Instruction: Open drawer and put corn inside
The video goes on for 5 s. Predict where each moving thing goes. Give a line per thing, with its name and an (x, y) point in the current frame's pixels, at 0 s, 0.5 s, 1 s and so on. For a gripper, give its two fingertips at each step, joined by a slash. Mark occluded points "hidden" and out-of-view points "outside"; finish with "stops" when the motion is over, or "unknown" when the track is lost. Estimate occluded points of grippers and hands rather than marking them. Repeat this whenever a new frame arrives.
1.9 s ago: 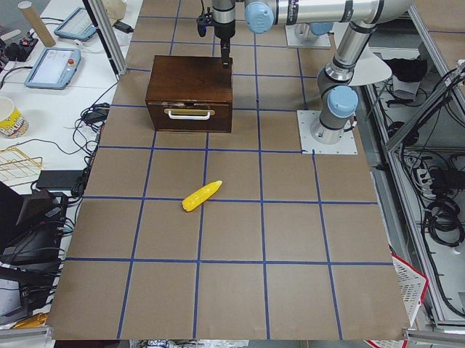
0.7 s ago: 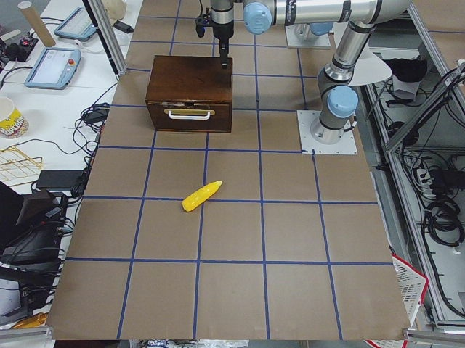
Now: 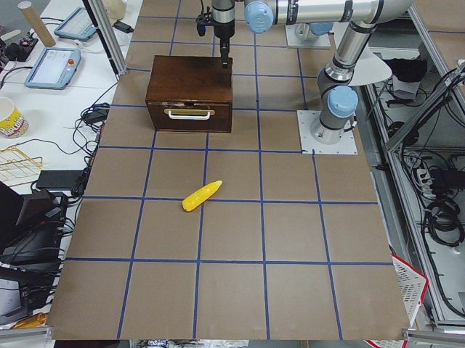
robot's left gripper: (226, 68)/(226, 54) (225, 68)/(225, 54) (224, 68)/(225, 54) (218, 74)/(218, 59) (206, 89)/(207, 72) (196, 109)/(199, 89) (191, 123)/(194, 102) (191, 130)/(193, 109) (191, 131)/(192, 110) (192, 133)/(193, 113) (192, 135)/(193, 114)

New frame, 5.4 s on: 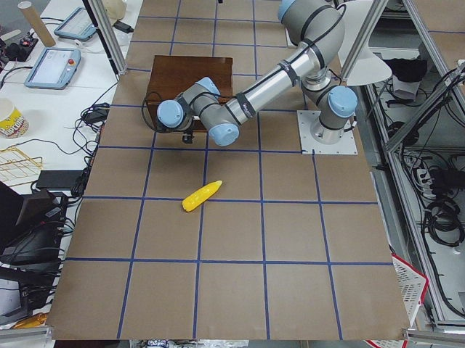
wooden drawer with white handle: (190, 99) (190, 99) (190, 99) (190, 100) (190, 101) (189, 103) (189, 105) (189, 107) (189, 109) stops
robot's left gripper: (192, 136)/(193, 116) (192, 136)/(193, 115) (193, 136)/(193, 115) (193, 137)/(193, 117) (193, 139)/(193, 118) (193, 142)/(192, 122) (193, 143)/(192, 123) (193, 147)/(192, 126) (193, 148)/(192, 127) (192, 150)/(192, 129) (191, 152)/(191, 131)

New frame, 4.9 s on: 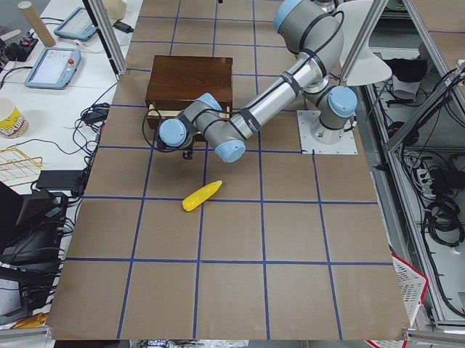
wooden drawer with white handle: (189, 111) (189, 114) (188, 116) (188, 118) stops
robot's left gripper: (191, 152)/(191, 131) (191, 155)/(191, 134) (190, 158)/(191, 137) (190, 161)/(191, 140) (191, 163)/(192, 142) (188, 165)/(190, 144) (188, 165)/(190, 143) (188, 170)/(188, 148) (192, 189)/(187, 168) (198, 196)/(189, 177) (206, 204)/(194, 188)

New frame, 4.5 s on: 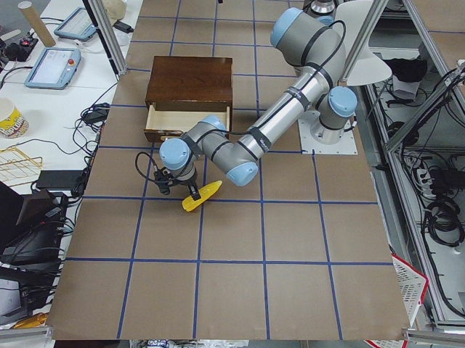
yellow corn cob: (201, 196) (201, 196) (201, 196) (201, 196) (192, 185) (185, 174) (184, 150) (183, 126) (183, 111) (185, 117) (185, 121)
robot's left gripper: (198, 196)/(189, 177) (206, 205)/(194, 188) (206, 204)/(193, 190) (204, 203)/(194, 192) (195, 197)/(190, 191) (183, 180)/(179, 172) (177, 138)/(176, 133) (176, 114)/(176, 109) (179, 113)/(179, 108) (180, 120)/(181, 116) (180, 125)/(181, 117)

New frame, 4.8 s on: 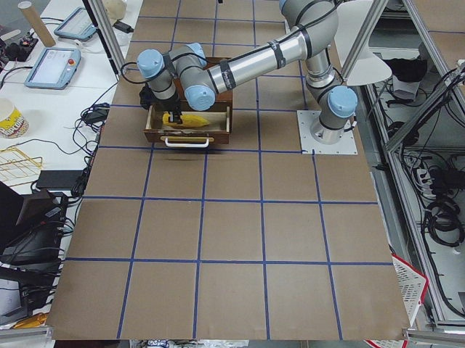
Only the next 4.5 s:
robot's left gripper: (181, 122)/(181, 118) (179, 127)/(180, 111) (179, 116)/(181, 97) (178, 85)/(183, 69) (186, 67)/(193, 52) (200, 63)/(204, 48) (213, 62)/(216, 48) (219, 66)/(220, 51) stops

